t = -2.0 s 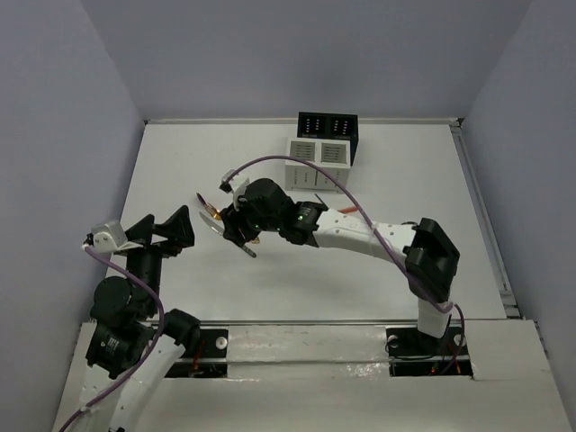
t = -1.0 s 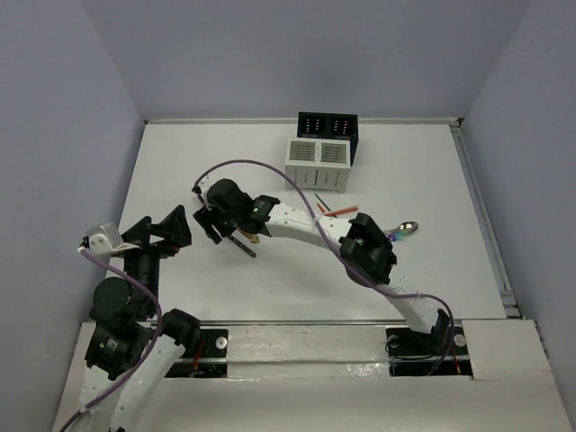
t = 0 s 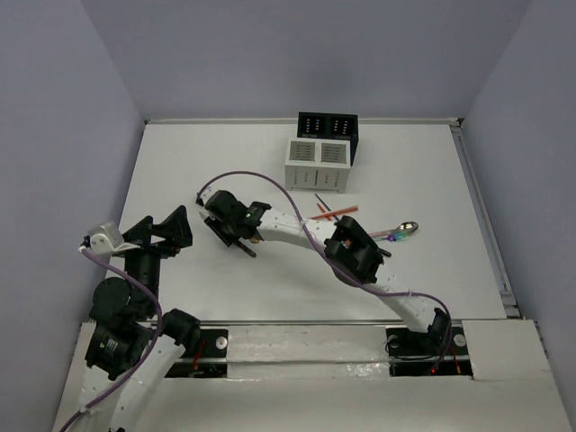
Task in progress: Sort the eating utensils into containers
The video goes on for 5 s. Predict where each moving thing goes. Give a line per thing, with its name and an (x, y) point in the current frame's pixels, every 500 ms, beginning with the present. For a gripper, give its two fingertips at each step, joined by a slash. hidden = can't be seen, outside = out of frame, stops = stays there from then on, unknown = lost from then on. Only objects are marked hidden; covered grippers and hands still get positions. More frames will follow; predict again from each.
silver table knife: (228, 235) (226, 246) (212, 225) (301, 116) (309, 90) (313, 93) (308, 105) (303, 113) stops
left gripper: (150, 216)/(184, 206) (150, 216)/(184, 206) (150, 216)/(184, 206) (153, 215)/(187, 207) (161, 211)/(195, 202) (166, 208)/(200, 200) (166, 207)/(201, 199) (164, 207)/(199, 200) (163, 208)/(197, 201) stops
right gripper: (223, 239)/(229, 246) (226, 249)/(231, 254) (217, 231)/(223, 238) (300, 131)/(305, 136) (308, 106)/(312, 110) (312, 110)/(316, 113) (310, 115)/(318, 120) (317, 121)/(326, 129) (329, 138)/(337, 146) (340, 155)/(348, 164) (344, 157)/(350, 164)

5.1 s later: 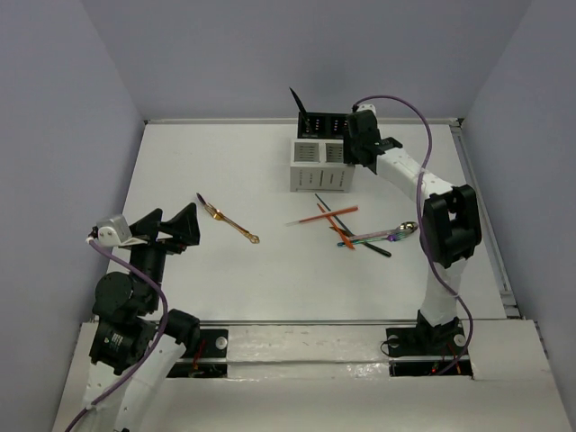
right gripper: (345, 158)/(350, 164) (351, 160)/(356, 166) (330, 164)/(337, 172) (306, 168)/(315, 178) (283, 173)/(292, 184) (254, 189)/(265, 199) (237, 198)/(248, 208) (220, 207)/(230, 217) (220, 207)/(230, 217) (221, 207)/(230, 217) (227, 211)/(232, 218)

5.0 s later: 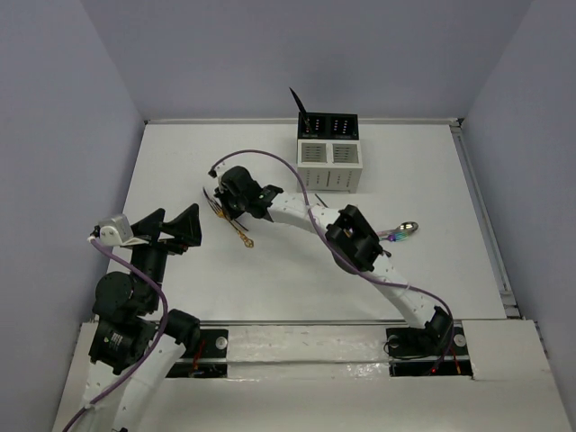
blue spoon: (225, 210) (237, 203) (250, 176) (315, 111) (347, 89) (345, 95) (342, 106) (338, 115) (333, 119) stops
left gripper: (163, 209)/(197, 203) (166, 208)/(199, 203) (167, 208)/(201, 203) (170, 206)/(205, 201) (176, 203)/(210, 198) (178, 203)/(212, 197) (178, 203)/(212, 197) (177, 203)/(211, 197) (174, 203)/(209, 198) (171, 203)/(206, 201) (169, 205)/(204, 202)
right gripper: (226, 212)/(231, 218) (240, 209)/(246, 215) (255, 191)/(261, 199) (314, 134)/(320, 138) (342, 112)/(347, 115) (342, 116)/(347, 119) (341, 125)/(347, 127) (327, 134)/(336, 141) (296, 147)/(306, 159) (254, 189)/(267, 202) (231, 222)/(243, 232)

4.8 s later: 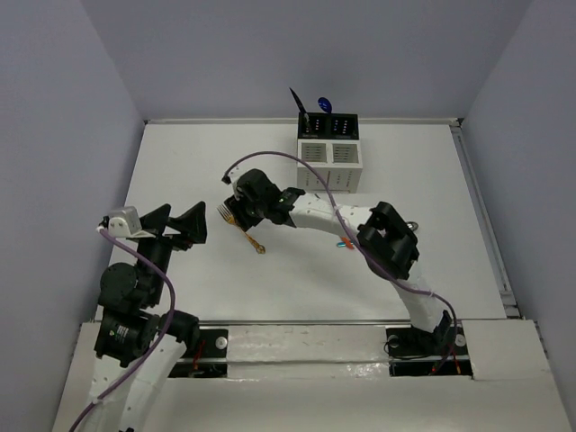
gold fork: (241, 229) (241, 229) (236, 232) (224, 217) (287, 138) (310, 117) (308, 130) (307, 142) (306, 147) stops
right gripper: (231, 219)/(245, 230) (229, 226)/(240, 236) (230, 231)/(236, 237) (226, 220)/(231, 225) (287, 146)/(292, 152) (310, 126)/(315, 132) (307, 141)/(316, 151) (314, 144)/(326, 160) (324, 177)/(337, 192) (324, 218)/(337, 228) (338, 223)/(348, 231)

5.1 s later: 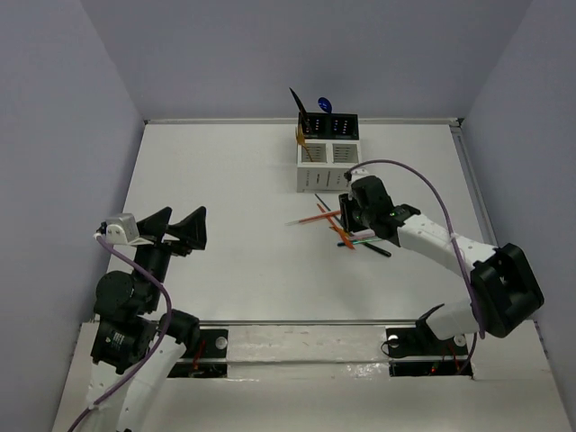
white chopstick: (320, 217) (320, 217) (320, 217) (319, 216) (319, 219) (320, 223) hidden hidden hidden hidden (335, 144)
orange chopstick: (328, 215) (328, 215) (328, 215) (328, 215) (324, 233) (313, 263) (298, 274) (292, 279) stops
right gripper: (342, 224)/(351, 232) (298, 210)/(317, 227) (270, 215)/(297, 230) (266, 217)/(294, 230) (276, 217)/(293, 225) (286, 211)/(292, 216) (282, 189)/(289, 194) (314, 148)/(319, 152) (343, 123)/(348, 126) (341, 135)/(347, 138) (328, 140)/(346, 144)

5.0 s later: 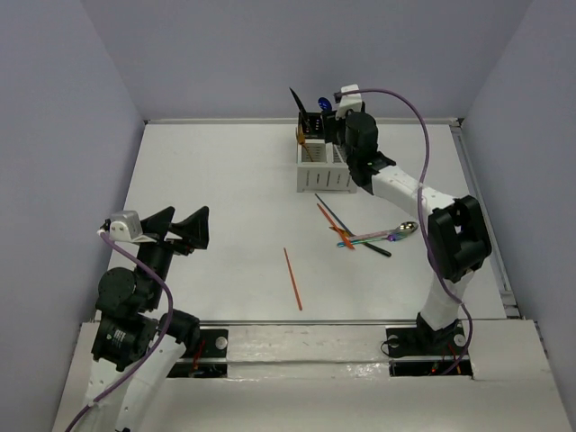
orange chopstick: (292, 279) (292, 279) (293, 278) (295, 277) (295, 265) (327, 162) (345, 119) (347, 128) (337, 142) stops
right gripper: (328, 140)/(346, 144) (287, 201)/(296, 217) (286, 249)/(295, 259) (287, 267)/(295, 271) (290, 267)/(297, 268) (324, 170)/(330, 172) (342, 132)/(348, 135) (344, 142)/(350, 145) (343, 149)/(354, 152) (332, 187)/(343, 192) (333, 221)/(345, 226)

